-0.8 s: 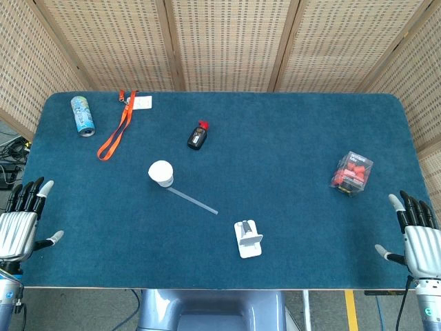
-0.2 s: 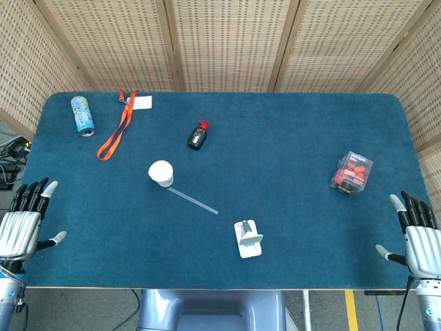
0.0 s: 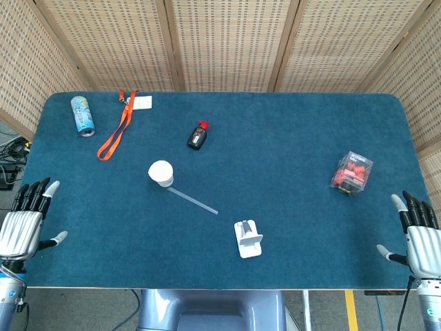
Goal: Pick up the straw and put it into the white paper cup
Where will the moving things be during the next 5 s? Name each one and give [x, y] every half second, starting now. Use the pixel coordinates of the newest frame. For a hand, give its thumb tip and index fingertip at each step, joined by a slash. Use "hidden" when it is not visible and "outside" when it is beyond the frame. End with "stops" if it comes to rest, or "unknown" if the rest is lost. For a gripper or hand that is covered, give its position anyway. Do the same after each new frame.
translucent plastic straw: [192, 200] [192, 200] [192, 200] [192, 200] [192, 200] [192, 200] [192, 200] [192, 200] [193, 199] [204, 198] [206, 185]
left robot hand: [67, 232]/[59, 182] [94, 208]/[98, 174] [151, 190]/[160, 168] [182, 197]/[195, 180] [193, 205]/[207, 189] [199, 209]/[212, 194] [202, 211]/[214, 198] [201, 210]/[212, 200] [203, 209]/[213, 200] [213, 209]/[224, 196] [215, 193]/[223, 181]
right robot hand: [378, 246]/[393, 195] [384, 243]/[402, 193] [392, 240]/[413, 191] [397, 238]/[422, 189] [397, 238]/[423, 189] [398, 238]/[424, 189] stops

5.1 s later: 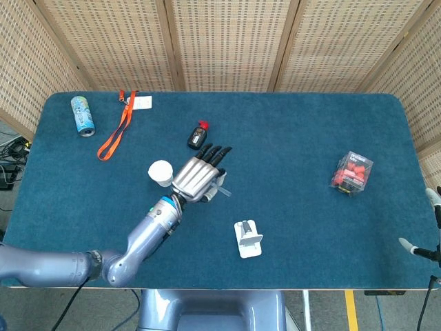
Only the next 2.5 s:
translucent plastic straw: [206, 181] [182, 178] [172, 173] [167, 171] [172, 169] [172, 169]
left robot hand: [215, 189]/[223, 177] [194, 182]/[197, 175] [177, 178]/[183, 166] [167, 176]/[175, 160] [166, 175]/[164, 130] [149, 172]/[144, 125]
right robot hand: [399, 239]/[427, 189] [396, 239]/[421, 190] [393, 240]/[417, 190] [392, 240]/[415, 191] [390, 241]/[412, 191] [389, 240]/[411, 191]

